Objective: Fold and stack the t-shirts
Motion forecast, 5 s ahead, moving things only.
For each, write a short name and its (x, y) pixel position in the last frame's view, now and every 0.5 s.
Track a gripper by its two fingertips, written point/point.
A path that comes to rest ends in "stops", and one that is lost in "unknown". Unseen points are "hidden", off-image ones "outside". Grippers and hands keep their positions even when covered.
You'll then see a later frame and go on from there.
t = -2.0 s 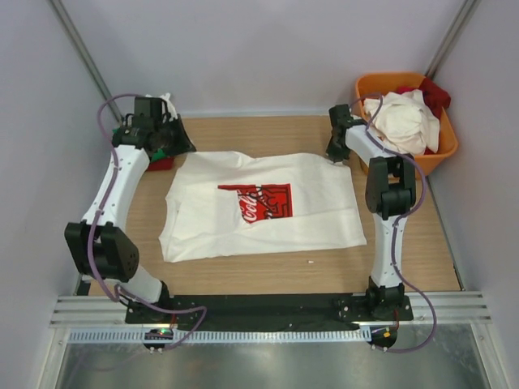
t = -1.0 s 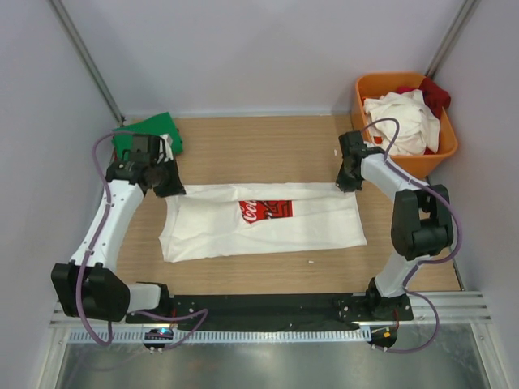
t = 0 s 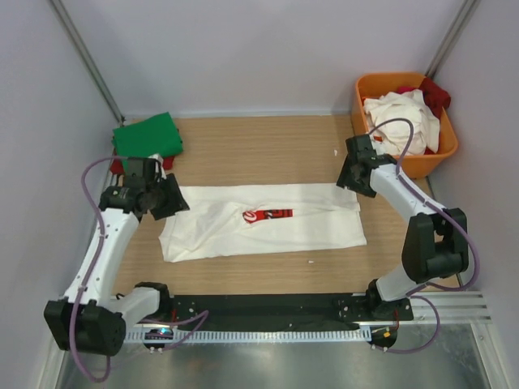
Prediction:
white t-shirt with red logo: (263, 220) (263, 220) (246, 216) (237, 230) (236, 227) (236, 227) (243, 213) (246, 206) stops
robot's left gripper: (177, 213)/(189, 208) (193, 226)/(201, 221) (204, 190)/(211, 186) (264, 163)/(280, 158) (208, 156)/(234, 151) (184, 221)/(210, 218) (184, 228)/(209, 225) (178, 222)/(205, 218) (166, 220)/(193, 215) stops
robot's right gripper: (345, 188)/(364, 194) (320, 198)/(332, 202) (274, 238)/(288, 241) (236, 255)/(260, 252) (293, 195)/(316, 201) (293, 178)/(308, 185) (290, 149)/(292, 150) (286, 146)/(302, 151) (257, 150)/(268, 157) stops

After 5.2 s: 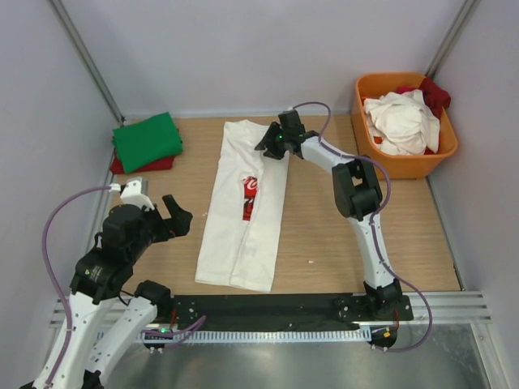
white t-shirt with red logo: (246, 206) (246, 206) (246, 206) (246, 206) (246, 206) (244, 211) (244, 228) (244, 228) (245, 226) (249, 215) (258, 200)
robot's right gripper: (256, 148)/(263, 153) (250, 152)/(250, 152) (220, 171)/(235, 174) (230, 154)/(245, 157) (235, 147)/(250, 151) (217, 173)/(231, 175) (214, 202)/(232, 195) (267, 175)/(290, 173) (271, 157)/(285, 160) (278, 142)/(278, 142) (290, 116)/(309, 123)

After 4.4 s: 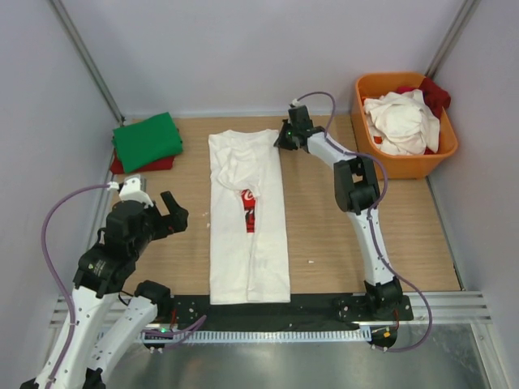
white t-shirt with red logo: (248, 216) (257, 201) (261, 195) (261, 195) (261, 195) (261, 195) (261, 196) (263, 198) (264, 192) (264, 171) (264, 169)
robot's left gripper: (159, 219)/(187, 211) (159, 219)/(187, 211) (173, 223)/(198, 214) (186, 245)/(211, 236) (193, 255)/(215, 247) (206, 261)/(226, 255) (222, 263)/(230, 261) (229, 267)/(229, 267) (232, 238)/(232, 238) (232, 176)/(232, 176) (224, 159)/(245, 154)
robot's right gripper: (277, 144)/(277, 144) (290, 116)/(308, 124) (304, 123)/(330, 130) (289, 249)/(313, 252) (285, 258)/(305, 261) (282, 265)/(295, 268) (283, 270)/(290, 272) (299, 277)/(299, 277) (299, 230)/(300, 230) (299, 179)/(299, 179) (288, 150)/(310, 155)

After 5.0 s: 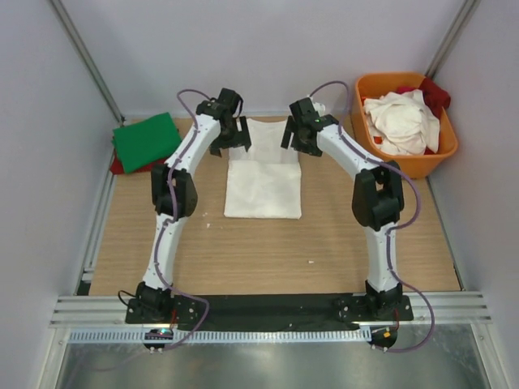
white t-shirt with red logo: (264, 169) (264, 169) (264, 169) (264, 169) (264, 169) (265, 180) (266, 194) (266, 200) (264, 198) stops
robot's left gripper: (223, 156)/(246, 150) (201, 171)/(226, 162) (207, 221)/(224, 210) (220, 215)/(232, 205) (230, 218)/(238, 212) (233, 218)/(233, 218) (231, 234)/(231, 234) (225, 205)/(225, 205) (225, 176)/(225, 176) (206, 169)/(228, 161) (213, 186)/(235, 177)
robot's right gripper: (289, 147)/(311, 152) (305, 161)/(329, 168) (296, 211)/(314, 219) (291, 209)/(306, 216) (291, 210)/(301, 214) (297, 217)/(297, 217) (309, 230)/(309, 230) (313, 200)/(313, 200) (308, 175)/(308, 175) (318, 142)/(339, 149) (317, 182)/(339, 188)

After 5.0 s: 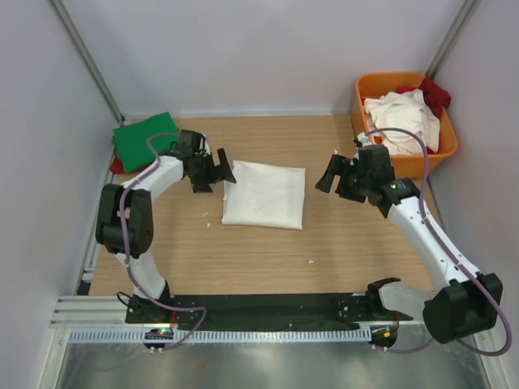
white t-shirt with red logo: (264, 195) (264, 195) (270, 199) (242, 173) (201, 141) (164, 125) (151, 132) (153, 143) stops
robot's left gripper: (214, 190)/(235, 180) (225, 187)/(240, 178) (242, 186)/(242, 186) (227, 146)/(227, 146) (196, 113)/(196, 113) (153, 99)/(153, 99) (126, 108)/(126, 108) (117, 135)/(117, 135) (102, 149)/(117, 134) (100, 177)/(120, 161) (95, 165)/(118, 144)
robot's right gripper: (318, 186)/(340, 192) (320, 205)/(342, 210) (320, 209)/(342, 215) (323, 210)/(345, 215) (325, 213)/(347, 217) (324, 213)/(346, 218) (323, 214)/(346, 219) stops

